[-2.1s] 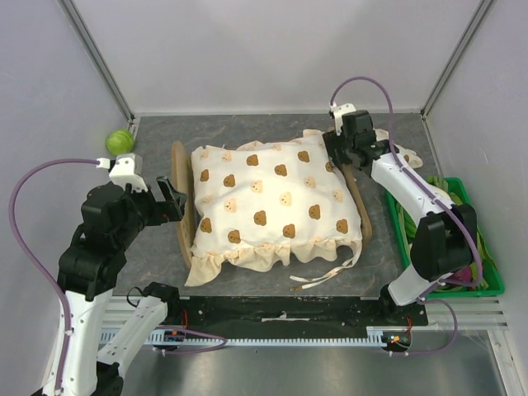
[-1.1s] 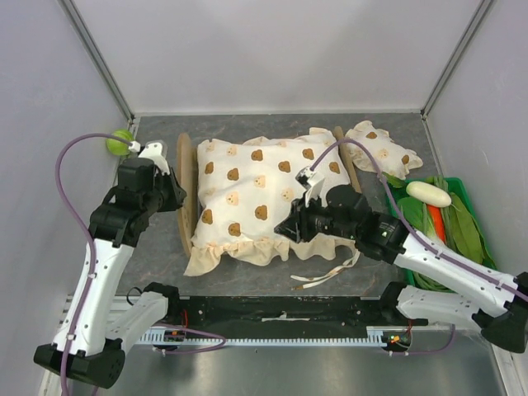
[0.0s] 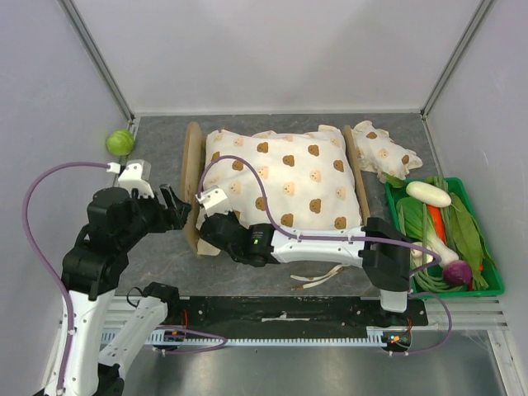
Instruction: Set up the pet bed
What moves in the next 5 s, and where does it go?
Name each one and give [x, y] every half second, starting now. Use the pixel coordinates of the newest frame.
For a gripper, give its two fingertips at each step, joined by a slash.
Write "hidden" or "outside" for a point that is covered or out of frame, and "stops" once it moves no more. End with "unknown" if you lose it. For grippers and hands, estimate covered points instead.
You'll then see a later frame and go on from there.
robot's left gripper: [167, 205]/[191, 204] [186, 227]/[199, 228] [195, 215]/[204, 216] [228, 221]/[237, 224] [216, 220]/[229, 221] [213, 218]/[226, 219] [216, 218]/[217, 218] [217, 208]/[217, 208] [210, 220]/[224, 222] [212, 219]/[223, 220] [209, 204]/[226, 206]
robot's right gripper: [219, 224]/[221, 223] [257, 190]/[257, 190] [252, 193]/[252, 193] [256, 188]/[256, 188] stops

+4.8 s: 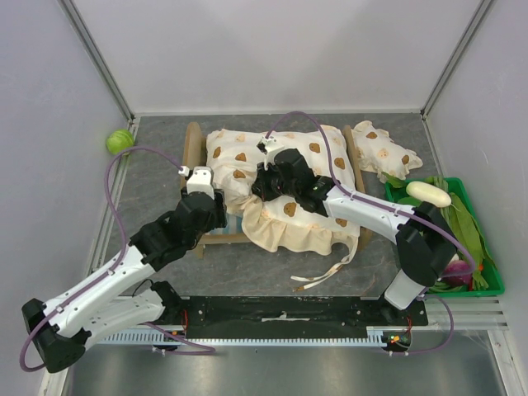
robot's left gripper: [207, 205]/[225, 206] [208, 202]/[223, 204] [214, 206]/[227, 209] [219, 211]/[223, 212] [217, 204]/[217, 204] [214, 210]/[227, 213] [212, 202]/[226, 205] [221, 206]/[223, 206] [221, 207]/[221, 207] [221, 211]/[221, 211] [231, 199]/[231, 199]

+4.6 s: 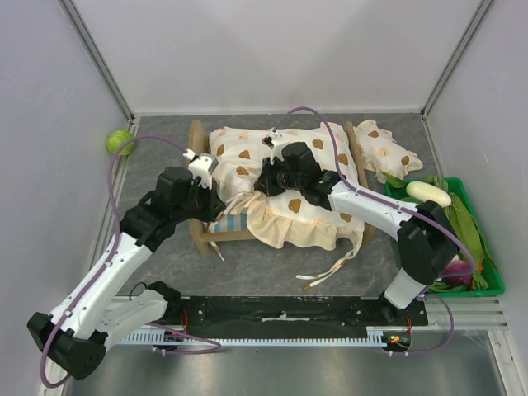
large bear-print cushion with ties: [288, 182] [288, 183] [287, 184] [286, 184] [284, 185] [282, 186] [279, 185] [278, 184] [276, 184] [270, 162] [268, 155]
wooden pet bed frame: [280, 184] [280, 184] [280, 184] [280, 184] [280, 184] [280, 184] [279, 183] [277, 183] [276, 182] [271, 161] [269, 153]
robot's left gripper: [225, 205]/[225, 205] [234, 200]/[234, 200] [241, 204]/[241, 204] [218, 203]/[218, 203] [220, 234]/[220, 234] [195, 210]/[203, 209] [195, 215]/[207, 214] [194, 214]/[210, 212] [200, 214]/[210, 212] [198, 211]/[211, 209] [195, 211]/[210, 209]
robot's right gripper: [256, 185]/[256, 185] [256, 189]/[256, 189] [251, 192]/[251, 192] [249, 193]/[249, 193] [248, 196]/[248, 196] [226, 195]/[226, 195] [220, 212]/[220, 212] [215, 207]/[230, 195] [253, 255]/[258, 248] [262, 231]/[268, 228] [248, 234]/[255, 228]

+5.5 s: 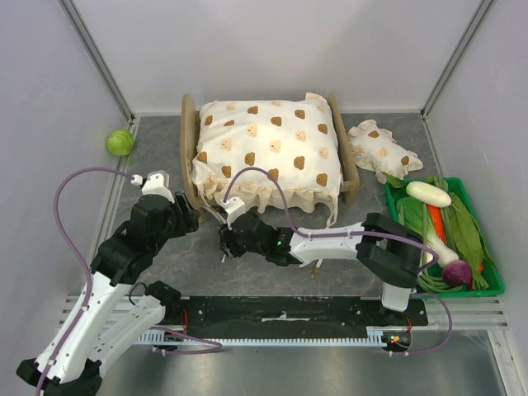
robot's left gripper: [181, 216]/[198, 212] [177, 218]/[197, 214] [176, 219]/[196, 214] [185, 223]/[204, 218] [203, 242]/[216, 236] [218, 256]/[227, 250] [222, 253]/[229, 247] [210, 228]/[220, 221] [206, 217]/[215, 211] [207, 208]/[210, 206] [205, 208]/[207, 207]
robot's right gripper: [220, 245]/[227, 239] [218, 238]/[226, 233] [220, 232]/[223, 230] [230, 249]/[230, 249] [228, 259]/[228, 259] [224, 259]/[224, 259] [223, 258]/[223, 258] [227, 259]/[227, 259] [228, 257]/[228, 257] [228, 256]/[228, 256] [231, 250]/[231, 250]

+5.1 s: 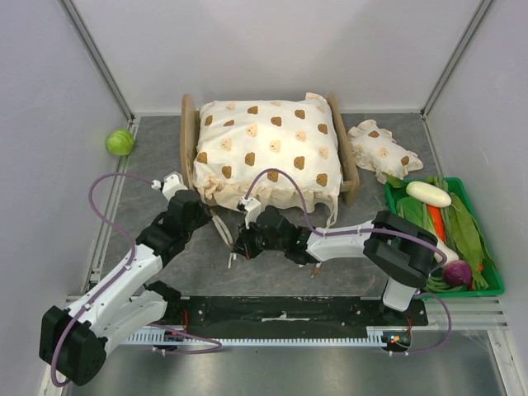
robot's left gripper: [205, 209]/[207, 207] [206, 220]/[215, 215] [209, 215]/[218, 209] [212, 211]/[218, 207] [214, 209]/[214, 209] [208, 212]/[208, 212] [204, 215]/[204, 215] [206, 220]/[206, 220] [209, 220]/[212, 219] [191, 218]/[203, 214] [192, 230]/[201, 224]
robot's right gripper: [231, 250]/[231, 250] [230, 250]/[230, 250] [229, 250]/[229, 250] [229, 250]/[229, 250] [229, 249]/[229, 249] [227, 227]/[227, 227] [211, 212]/[211, 212] [204, 208]/[204, 208] [201, 219]/[201, 219] [201, 224]/[201, 224] [201, 225]/[201, 225]

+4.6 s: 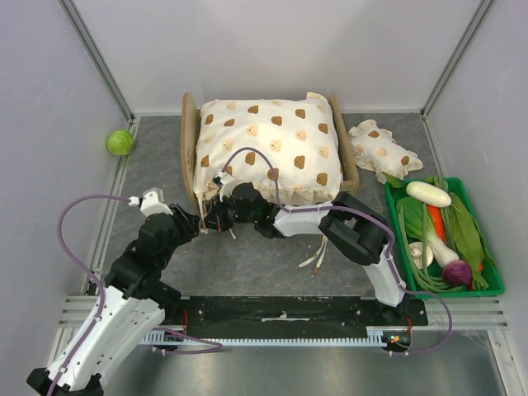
robot's left gripper: [187, 221]/[197, 217] [192, 231]/[201, 225] [198, 231]/[204, 225] [197, 229]/[203, 222] [195, 224]/[199, 218] stops
robot's right gripper: [201, 225]/[201, 225] [201, 225]/[201, 225] [202, 225]/[202, 225] [204, 225]/[204, 225] [204, 225]/[204, 225] [203, 224]/[203, 224] [203, 224]/[203, 224] [204, 223]/[204, 223] [213, 214]/[221, 209] [232, 227]/[240, 221] [224, 229]/[229, 224]

